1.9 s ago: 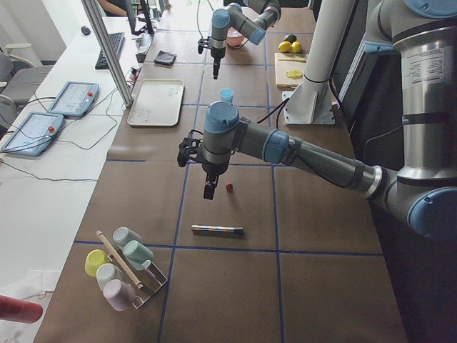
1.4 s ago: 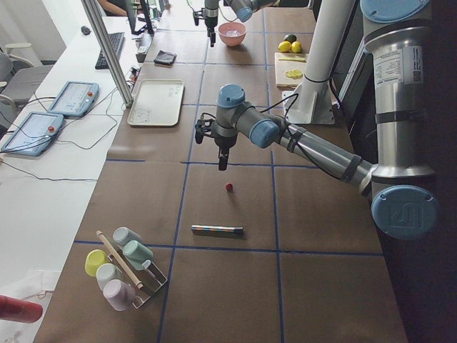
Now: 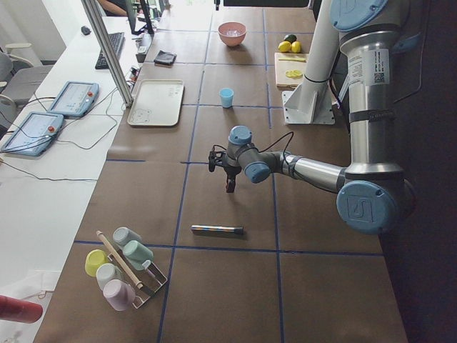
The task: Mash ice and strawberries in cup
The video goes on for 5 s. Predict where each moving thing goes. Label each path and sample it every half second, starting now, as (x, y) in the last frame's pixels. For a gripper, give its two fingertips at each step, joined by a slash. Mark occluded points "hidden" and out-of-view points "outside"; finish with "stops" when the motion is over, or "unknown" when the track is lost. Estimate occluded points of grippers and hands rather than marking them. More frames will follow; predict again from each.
robot's left gripper: (229, 191)/(229, 175) (229, 191)/(229, 175) (228, 192)/(229, 176) (229, 194)/(229, 179) (228, 192)/(228, 183) (228, 183)/(228, 178) (222, 152)/(222, 147) (215, 113)/(214, 109) (219, 95)/(218, 91) (226, 90)/(225, 85) (227, 91)/(226, 87)
robot's right gripper: (217, 10)/(215, 3) (217, 9)/(215, 3) (217, 9)/(215, 3) (217, 9)/(215, 3) (217, 9)/(215, 3) (217, 9)/(215, 3) (221, 7)/(219, 2) (226, 3)/outside stops

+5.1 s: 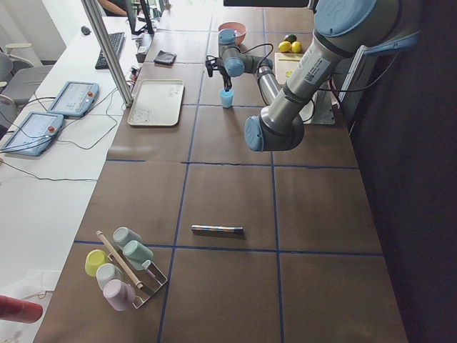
robot's left gripper: (227, 91)/(226, 87) (227, 92)/(224, 82) (222, 94)/(219, 81) (209, 110)/(207, 96) (195, 140)/(196, 124) (201, 183)/(206, 164) (207, 214)/(210, 194) (200, 231)/(202, 211) (200, 237)/(202, 217) (203, 237)/(205, 217) (205, 238)/(207, 218)

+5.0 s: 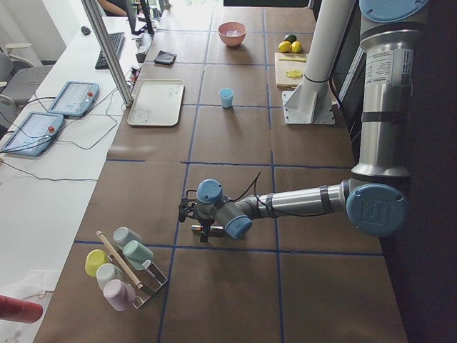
steel muddler with black tip: (217, 229) (217, 229) (217, 228) (211, 193) (202, 149) (205, 119) (211, 92) (216, 75) (221, 76) stops
robot's left gripper: (205, 238)/(207, 218) (205, 239)/(208, 220) (206, 233)/(207, 226) (202, 212)/(203, 206) (190, 152)/(193, 146) (183, 102)/(186, 97) (193, 76)/(196, 71) (209, 71)/(212, 67) (216, 72)/(218, 68) (217, 71)/(220, 67) (218, 65)/(221, 61)

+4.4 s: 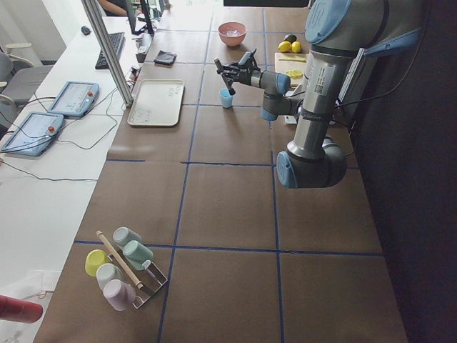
steel muddler with black tip: (225, 76) (223, 75) (221, 73) (219, 72) (218, 77) (217, 81) (216, 78) (216, 76) (216, 60) (214, 68) (210, 90)
robot's left gripper: (217, 71)/(220, 67) (218, 65)/(221, 61) (214, 64)/(217, 60) (211, 67)/(214, 64) (210, 72)/(213, 68) (210, 76)/(213, 72) (210, 76)/(213, 73) (209, 71)/(212, 67) (208, 55)/(212, 51) (206, 52)/(209, 47) (197, 78)/(199, 72)

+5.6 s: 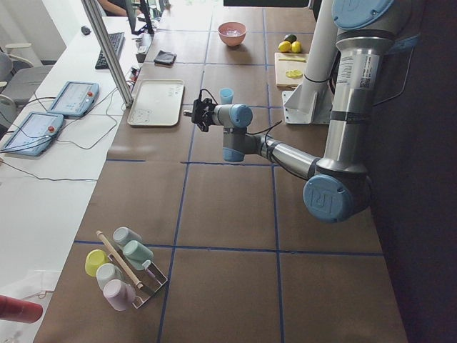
steel muddler with black tip: (205, 115) (208, 151) (212, 181) (216, 210) (217, 216) (217, 221) (219, 224) (222, 226) stops
robot's left gripper: (195, 119)/(196, 113) (197, 154)/(196, 148) (200, 186)/(200, 180) (205, 214)/(206, 208) (206, 226)/(207, 220) (207, 226)/(207, 220) (209, 224)/(210, 218) (211, 227)/(212, 221) (211, 234)/(214, 218) (210, 233)/(214, 213) (203, 244)/(210, 222)

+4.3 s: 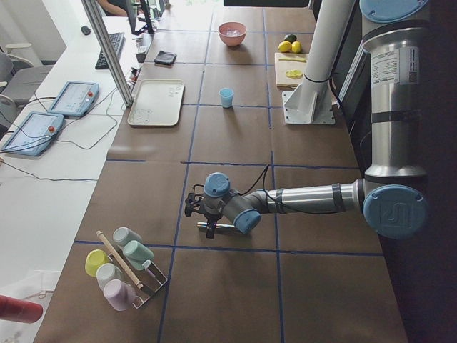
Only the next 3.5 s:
robot's left gripper: (211, 234)/(214, 214) (207, 239)/(212, 218) (201, 245)/(208, 221) (206, 244)/(212, 218) (209, 247)/(214, 221) stops

